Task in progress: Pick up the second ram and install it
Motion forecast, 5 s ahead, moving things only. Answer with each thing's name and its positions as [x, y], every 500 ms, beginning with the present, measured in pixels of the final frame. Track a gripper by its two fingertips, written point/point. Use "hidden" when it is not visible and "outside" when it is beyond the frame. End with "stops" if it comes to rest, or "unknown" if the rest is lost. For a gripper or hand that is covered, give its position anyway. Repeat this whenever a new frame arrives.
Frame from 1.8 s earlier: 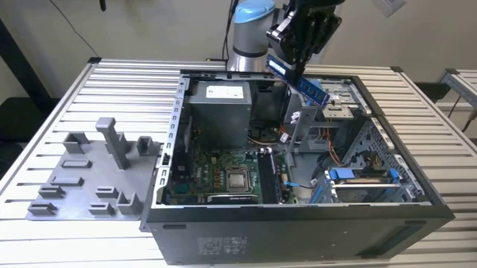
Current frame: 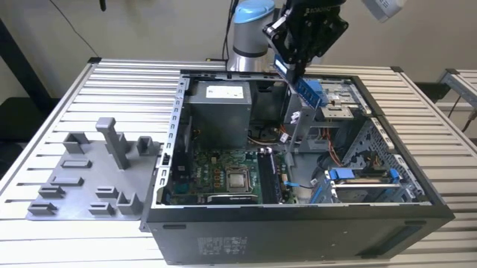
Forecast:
blue RAM stick: [296, 82] [295, 82] [295, 83] [295, 83] [295, 83] [295, 83] [295, 83] [295, 84] [295, 86] [295, 88] [294, 92]

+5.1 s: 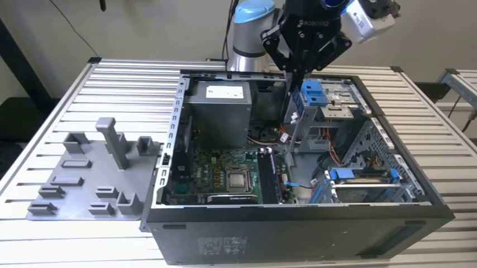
blue RAM stick: [294, 92] [294, 94] [294, 95] [294, 96] [293, 99] [293, 103] [293, 106] [294, 109] [294, 112] [294, 115] [293, 116]
gripper: [294, 89]/[292, 89] [294, 91]/[292, 91] [294, 91]/[292, 91] [294, 92]/[292, 92] [294, 94]/[291, 94] [293, 99]/[291, 99] [293, 102]/[290, 102] [293, 105]/[291, 105] [294, 107]/[291, 107] [294, 110]/[292, 110] [294, 113]/[292, 113]

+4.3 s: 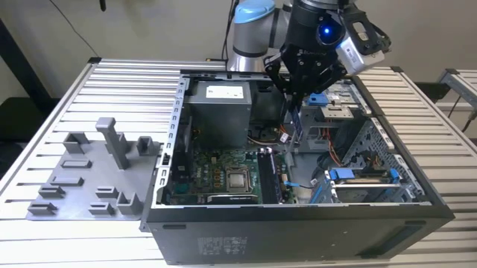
blue RAM stick: [294, 114] [293, 116] [293, 117] [293, 119] [293, 121] [293, 121] [293, 122] [292, 124] [291, 127] [291, 130] [290, 133]
gripper: [294, 109]/[292, 109] [294, 112]/[292, 112] [294, 114]/[292, 114] [294, 115]/[292, 115] [294, 116]/[292, 116] [294, 116]/[291, 116] [293, 118]/[291, 117] [293, 119]/[291, 119] [292, 121]/[290, 121] [292, 124]/[290, 124] [291, 128]/[289, 127]

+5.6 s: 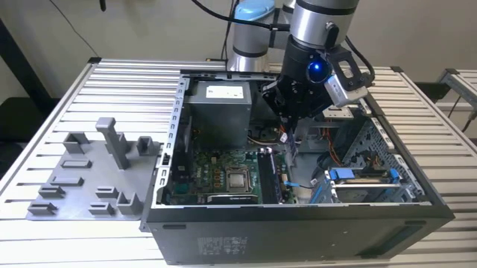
blue RAM stick: [290, 135] [290, 135] [290, 136] [289, 137] [289, 138] [288, 139] [288, 139] [287, 141] [286, 144] [284, 147] [283, 149]
gripper: [290, 130]/[288, 130] [290, 130]/[288, 130] [290, 130]/[288, 130] [289, 131]/[287, 131] [289, 132]/[287, 132] [289, 132]/[287, 132] [289, 133]/[287, 133] [288, 135]/[286, 134] [287, 137]/[284, 137] [284, 140]/[282, 140] [284, 143]/[282, 143]

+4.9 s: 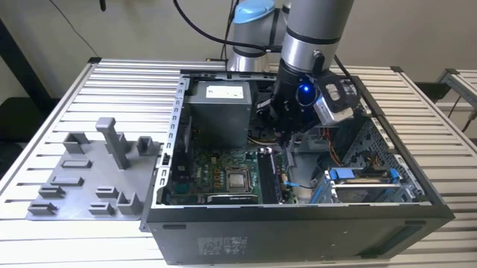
blue RAM stick: [283, 149] [282, 151] [279, 153] [275, 154] [270, 156] [265, 157] [261, 159] [257, 160] [254, 162] stops
gripper: [284, 143]/[282, 143] [283, 146]/[281, 146] [283, 147]/[281, 147] [276, 149]/[274, 149] [272, 151]/[270, 151] [269, 152]/[267, 152] [266, 153]/[264, 153] [262, 155]/[260, 155] [258, 157]/[256, 156] stops

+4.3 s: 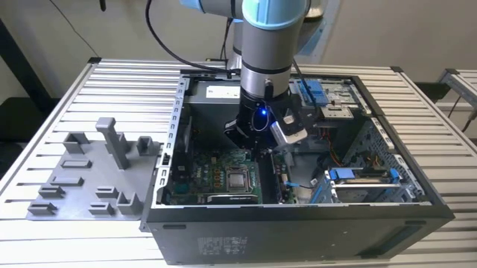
blue RAM stick: [252, 162] [255, 164] [257, 165] [260, 166] [263, 167] [264, 169] [266, 170] stops
gripper: [256, 158]/[254, 158] [256, 158]/[254, 158] [261, 159]/[259, 159] [264, 161]/[262, 161] [265, 163]/[263, 163] [265, 165]/[263, 165] [267, 166]/[265, 166] stops

